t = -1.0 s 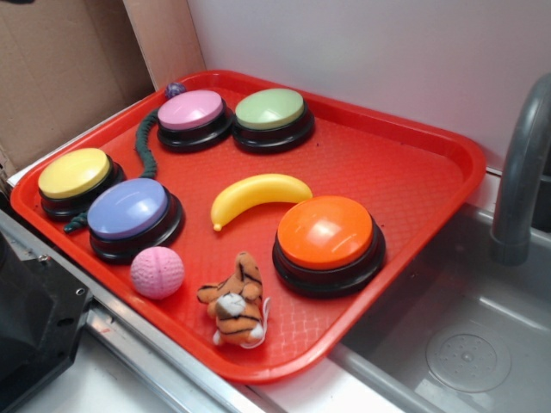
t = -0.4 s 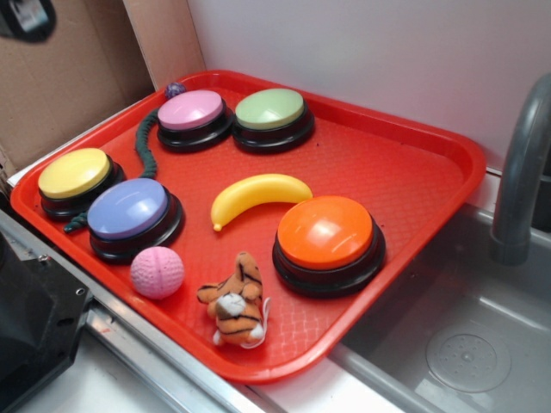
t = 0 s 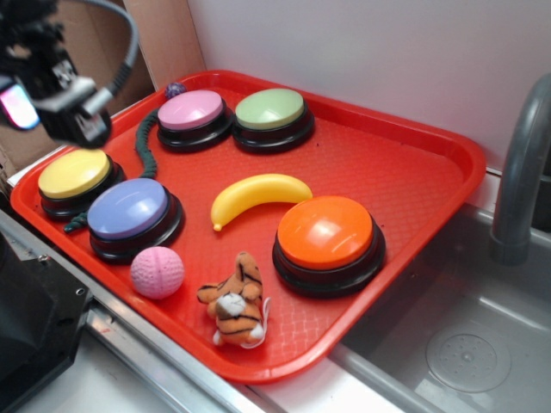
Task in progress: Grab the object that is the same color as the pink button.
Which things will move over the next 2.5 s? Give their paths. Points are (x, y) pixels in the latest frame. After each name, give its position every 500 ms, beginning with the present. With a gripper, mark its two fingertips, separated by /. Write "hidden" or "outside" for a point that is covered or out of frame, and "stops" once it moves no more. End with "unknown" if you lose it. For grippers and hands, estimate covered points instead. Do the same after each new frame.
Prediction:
pink textured ball: (158, 273) (158, 273) (159, 275) (162, 281) (146, 216) (126, 133)
robot's right gripper: (42, 132)/(95, 144) (105, 217)/(160, 236) (125, 254)/(179, 276) (133, 275)/(187, 299) (137, 264)/(175, 277) (117, 149)/(149, 154)

